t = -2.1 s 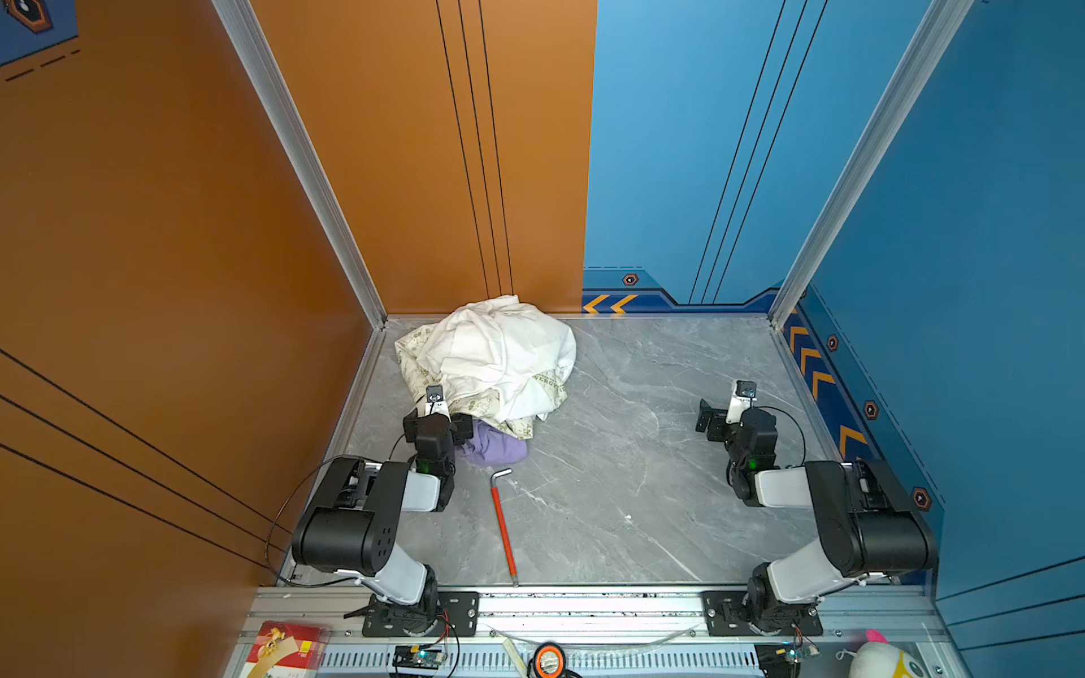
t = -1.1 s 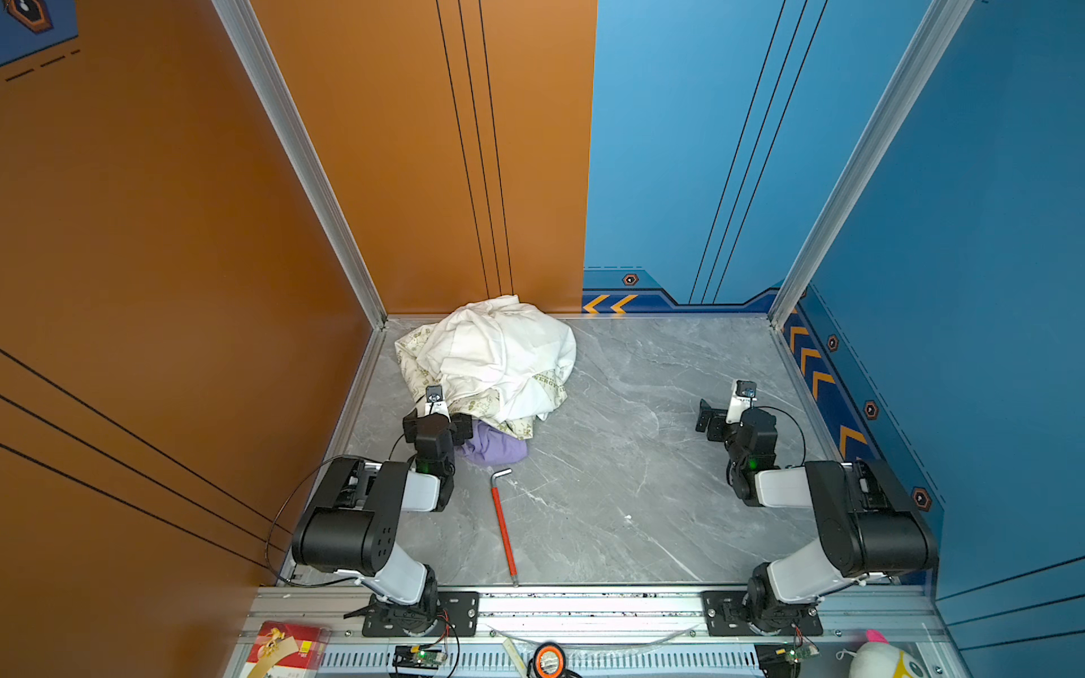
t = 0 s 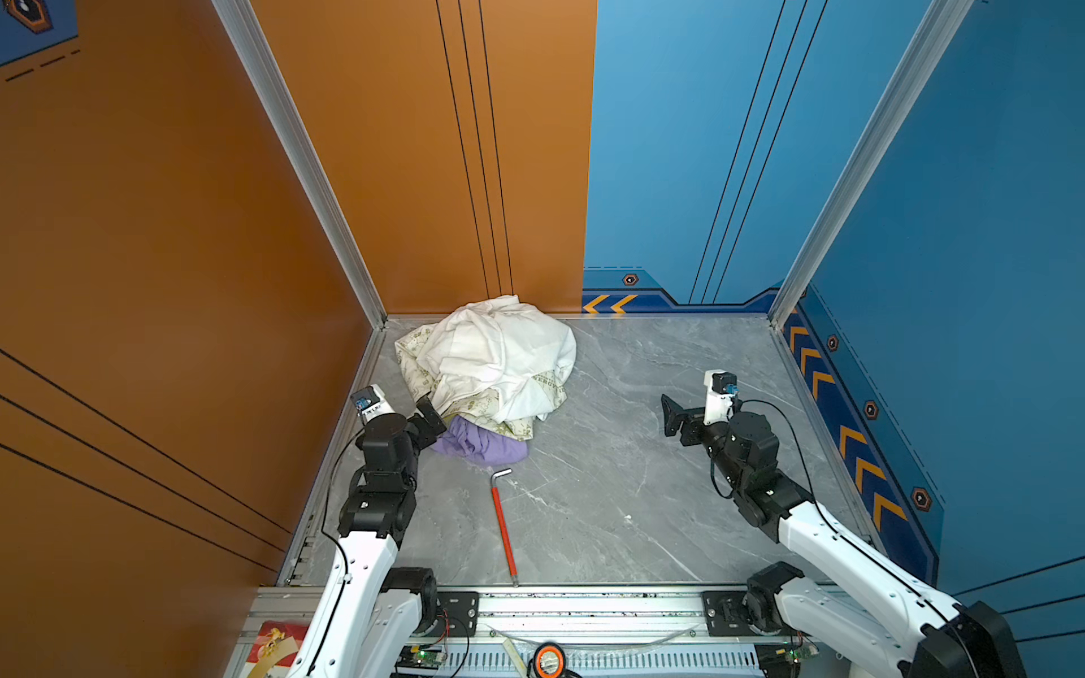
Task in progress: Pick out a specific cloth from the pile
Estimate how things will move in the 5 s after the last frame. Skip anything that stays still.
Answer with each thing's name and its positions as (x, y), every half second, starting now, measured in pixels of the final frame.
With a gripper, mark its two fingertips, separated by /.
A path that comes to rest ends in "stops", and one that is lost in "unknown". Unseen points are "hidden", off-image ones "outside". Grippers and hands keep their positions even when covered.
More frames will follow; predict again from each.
purple cloth: (487, 441) (487, 441) (487, 441) (487, 441) (487, 441) (478, 436) (456, 429) (448, 429) (443, 416) (435, 402) (418, 384)
cream and green patterned cloth: (475, 388) (475, 388) (475, 388) (475, 388) (475, 388) (477, 391) (483, 398) (485, 403) (486, 405) (485, 406) (476, 418)
left gripper: (393, 408)/(426, 398) (446, 429)/(464, 436) (455, 436)/(468, 446) (459, 435)/(470, 446) (458, 429)/(468, 441) (453, 399)/(459, 407) (446, 368)/(451, 375) (441, 358)/(446, 364) (429, 332)/(434, 339) (411, 312)/(416, 318) (400, 276)/(406, 283)
right gripper: (663, 395)/(705, 400) (632, 416)/(673, 414) (627, 427)/(669, 421) (629, 428)/(671, 423) stops

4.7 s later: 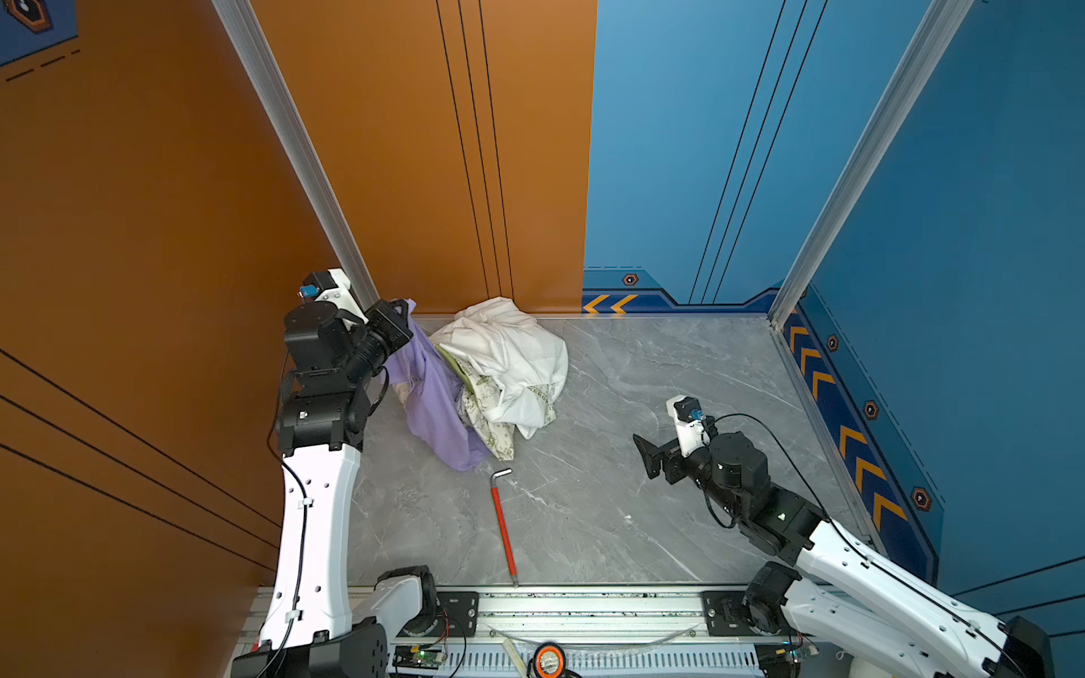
purple cloth: (432, 397) (409, 376) (422, 381) (483, 423) (491, 435) (487, 434) (487, 434) (481, 430) (475, 423) (486, 412) (525, 417)
cream and green patterned cloth: (485, 407) (471, 426) (459, 434) (454, 424) stops
left gripper: (404, 303)/(409, 310) (398, 258)/(404, 264) (448, 267)/(452, 274) (545, 352)/(547, 363) (497, 372)/(506, 392) (433, 391)/(448, 411) (424, 408)/(434, 422) (423, 392)/(430, 402) (434, 360)/(439, 368) (487, 334)/(490, 342) (553, 361)/(555, 368)
right gripper: (632, 434)/(673, 427) (634, 436)/(674, 428) (636, 438)/(675, 429) (636, 440)/(675, 431) (637, 442)/(676, 432) (636, 442)/(675, 432) (635, 443)/(674, 432) (635, 443)/(674, 432) (636, 440)/(675, 431) (633, 435)/(671, 424) (604, 428)/(639, 405)

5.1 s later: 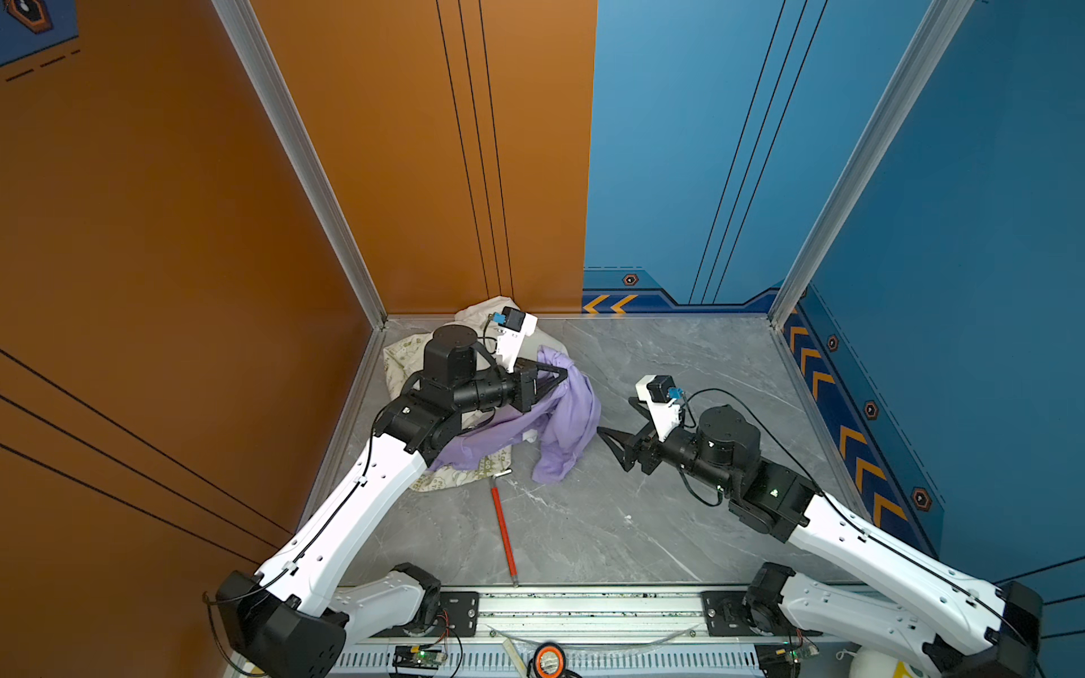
purple cloth: (531, 420) (542, 441) (530, 452) (526, 456) (527, 455) (537, 444) (556, 412) (615, 378) (684, 374) (693, 417) (692, 394)
left gripper: (565, 370)/(566, 376) (571, 415)/(573, 422) (553, 439)/(555, 466) (546, 449)/(547, 486) (539, 441)/(544, 488) (527, 426)/(550, 487) (522, 417)/(555, 477) (520, 417)/(552, 469) stops
right gripper: (597, 429)/(631, 402) (592, 425)/(619, 400) (584, 452)/(605, 428) (579, 465)/(594, 442) (577, 457)/(586, 443) (586, 427)/(590, 422) (603, 371)/(607, 365) (655, 304)/(660, 297) (716, 285)/(721, 279) (721, 364)/(726, 358) (717, 324)/(722, 318)

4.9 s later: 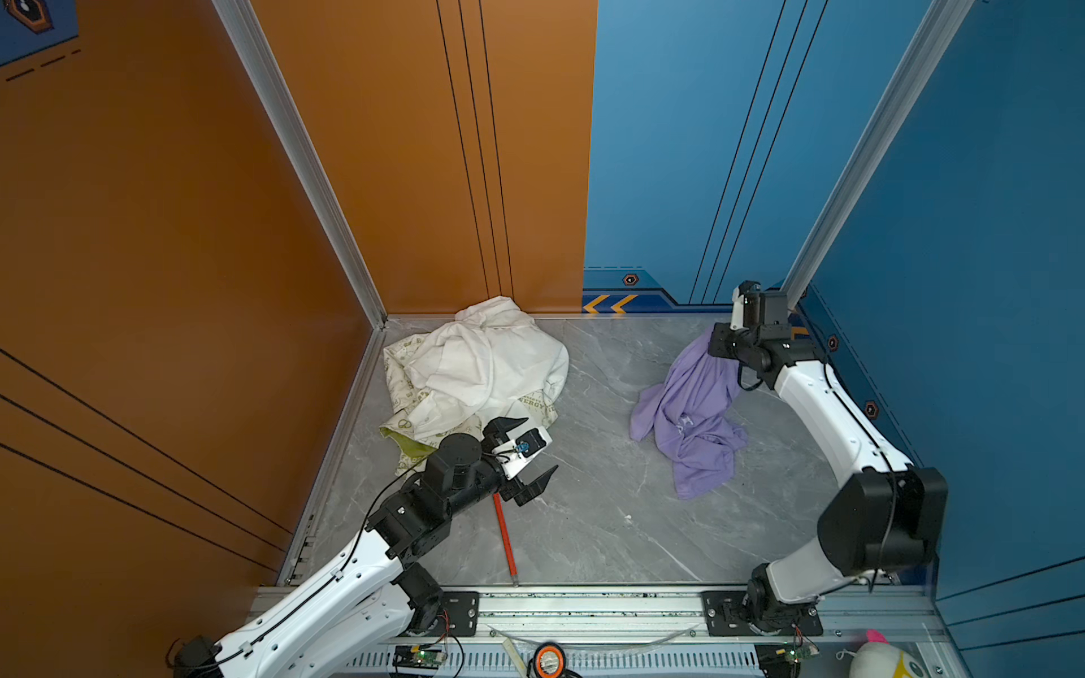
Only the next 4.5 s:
purple cloth: (692, 414) (692, 316) (681, 312) (677, 353) (678, 383) stops
left gripper: (527, 419)/(558, 466) (524, 418)/(556, 465) (521, 417)/(554, 464) (514, 415)/(551, 460) (502, 411)/(542, 451) (470, 410)/(514, 431) (426, 408)/(473, 409) (410, 412)/(463, 408) (398, 418)/(455, 408) (415, 419)/(473, 415)
right gripper: (712, 337)/(717, 331) (736, 273)/(741, 266) (738, 288)/(743, 282) (739, 349)/(745, 344) (740, 394)/(748, 391) (728, 392)/(755, 391) (714, 385)/(760, 389) (710, 399)/(755, 403) (706, 413)/(750, 418) (700, 410)/(746, 415)

